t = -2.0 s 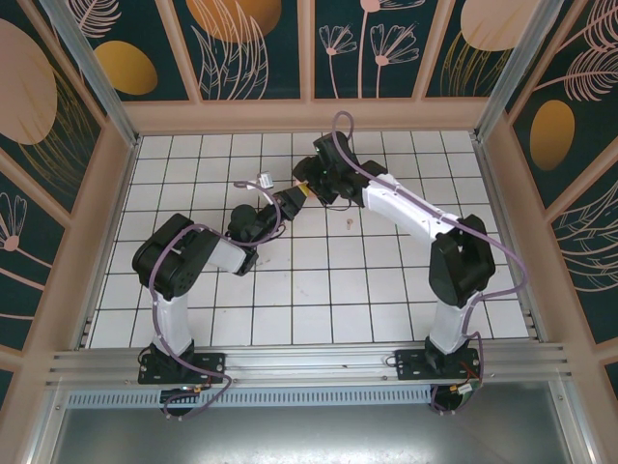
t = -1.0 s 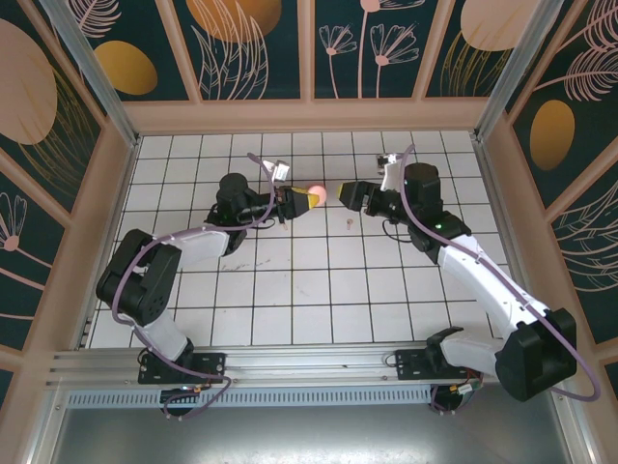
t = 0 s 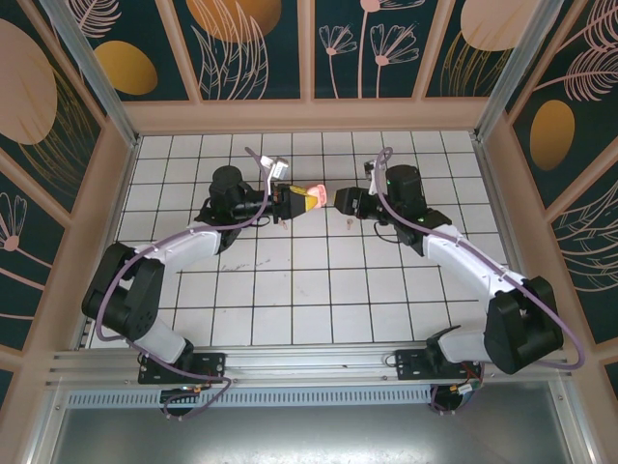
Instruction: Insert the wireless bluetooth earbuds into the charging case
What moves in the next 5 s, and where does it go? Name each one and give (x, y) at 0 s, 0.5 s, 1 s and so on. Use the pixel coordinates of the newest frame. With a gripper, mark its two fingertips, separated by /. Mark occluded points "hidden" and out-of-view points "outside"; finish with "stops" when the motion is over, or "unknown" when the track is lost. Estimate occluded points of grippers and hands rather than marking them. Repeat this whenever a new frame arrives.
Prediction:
round pink charging case: (317, 195) (317, 194) (316, 191) (315, 188) (315, 185) (328, 185) (331, 198) (324, 205) (316, 206) stops
robot's left gripper: (315, 197)/(316, 200) (315, 195)/(316, 198) (315, 194)/(316, 196) (315, 193)/(315, 195) (314, 191)/(316, 196) (305, 185)/(312, 193) (304, 190)/(311, 201) (308, 208)/(311, 215) (310, 209)/(312, 216) stops
robot's right gripper: (334, 196)/(347, 197) (334, 197)/(343, 197) (324, 194)/(331, 194) (321, 192)/(326, 192) (322, 188)/(322, 188) (340, 182)/(340, 182) (341, 199)/(341, 199) (330, 203)/(330, 203) (323, 203)/(323, 203) stops

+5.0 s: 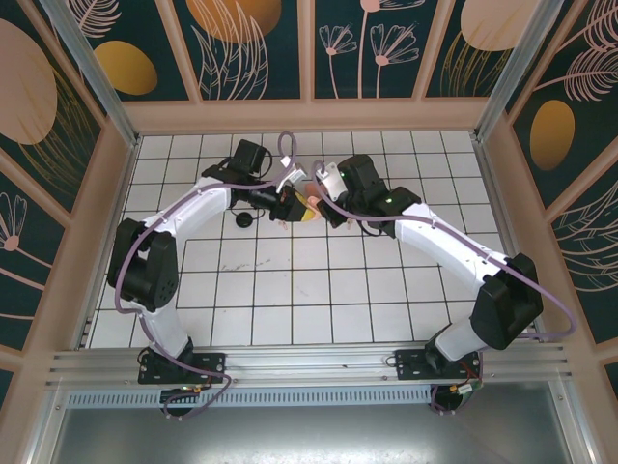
round pink charging case: (314, 207) (305, 198) (293, 193) (276, 195) (259, 198) (242, 199) stops
robot's left gripper: (312, 211)/(313, 214) (306, 201)/(308, 203) (294, 196)/(297, 197) (279, 206)/(282, 207) (261, 201)/(265, 202) (240, 202)/(244, 202) stops
robot's right gripper: (320, 205)/(323, 203) (323, 193)/(345, 188) (313, 158)/(334, 164) (307, 133)/(325, 143) (286, 147)/(303, 156) (286, 196)/(298, 199) (279, 219)/(290, 216) (278, 222)/(289, 217) stops

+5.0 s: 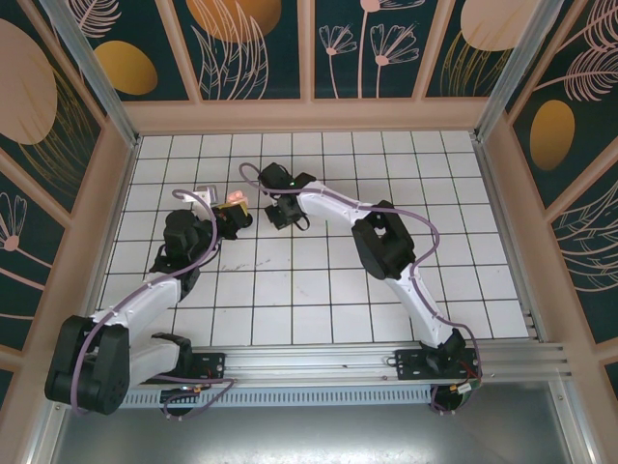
round pink charging case: (238, 200) (240, 200) (248, 202) (279, 207) (302, 186) (305, 185) (307, 183) (309, 181) stops
robot's left gripper: (239, 204)/(243, 204) (240, 196)/(244, 197) (249, 208)/(253, 210) (280, 214)/(284, 218) (304, 187)/(308, 192) (311, 186)/(314, 192) stops
robot's right gripper: (280, 221)/(285, 219) (285, 205)/(289, 203) (302, 185)/(307, 183) (316, 170)/(322, 169) (324, 164)/(330, 161) (310, 168)/(316, 166) (309, 172)/(315, 169) (308, 174)/(313, 171) (309, 179)/(314, 177) (310, 177)/(315, 175) (312, 170)/(317, 168)

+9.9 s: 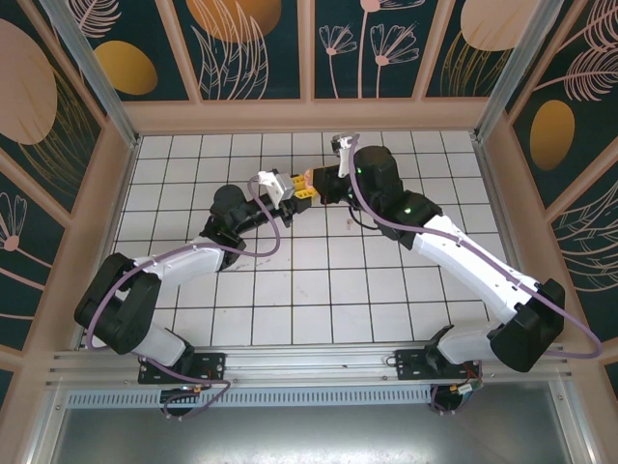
round pink charging case: (313, 179) (314, 181) (314, 182) hidden hidden (324, 186) (308, 190) (287, 193) (278, 193) stops
pink earbud: hidden hidden hidden hidden hidden (322, 185) (305, 189) (284, 193) (274, 194) stops
robot's left gripper: (315, 183)/(318, 188) (315, 186)/(318, 191) (316, 187)/(319, 192) (316, 187)/(319, 193) (317, 184)/(320, 189) (324, 190)/(326, 196) (307, 194)/(311, 199) (286, 198)/(290, 202) (279, 197)/(284, 201) stops
robot's right gripper: (315, 172)/(318, 171) (316, 176)/(318, 175) (313, 179)/(315, 178) (306, 182)/(316, 177) (300, 176)/(321, 168) (330, 152)/(351, 150) (367, 177)/(387, 183) (354, 200)/(370, 204) (344, 213)/(357, 215) (344, 218)/(356, 220) (345, 218)/(355, 220)

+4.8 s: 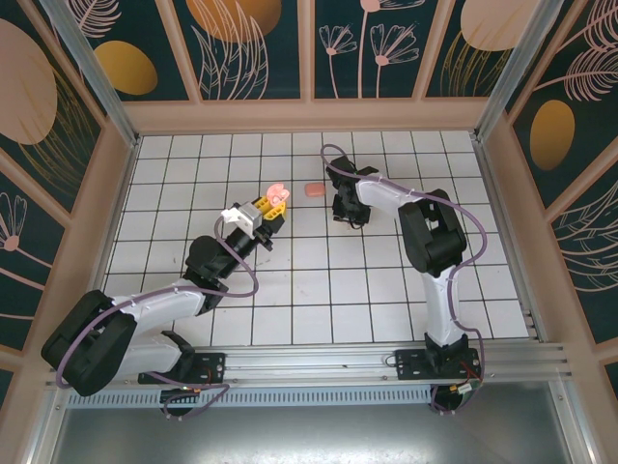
round pink charging case: (277, 194) (278, 195) (279, 195) (280, 195) (283, 196) (287, 196) (292, 192) (300, 183) stops
pink earbud: (274, 194) (275, 195) (276, 195) (277, 195) (280, 196) (284, 196) (289, 191) (297, 182) stops
robot's left gripper: (279, 198)/(284, 202) (280, 199)/(284, 203) (280, 199)/(285, 203) (280, 199)/(285, 203) (281, 199)/(286, 203) (284, 199)/(289, 204) (293, 195)/(298, 200) (300, 187)/(304, 191) stops
robot's right gripper: (344, 218)/(355, 220) (345, 219)/(353, 220) (345, 219)/(353, 220) (345, 219)/(352, 221) (348, 220)/(352, 220) (341, 191)/(346, 192) (326, 166)/(331, 167) (320, 160)/(326, 161) (311, 166)/(317, 166) stops

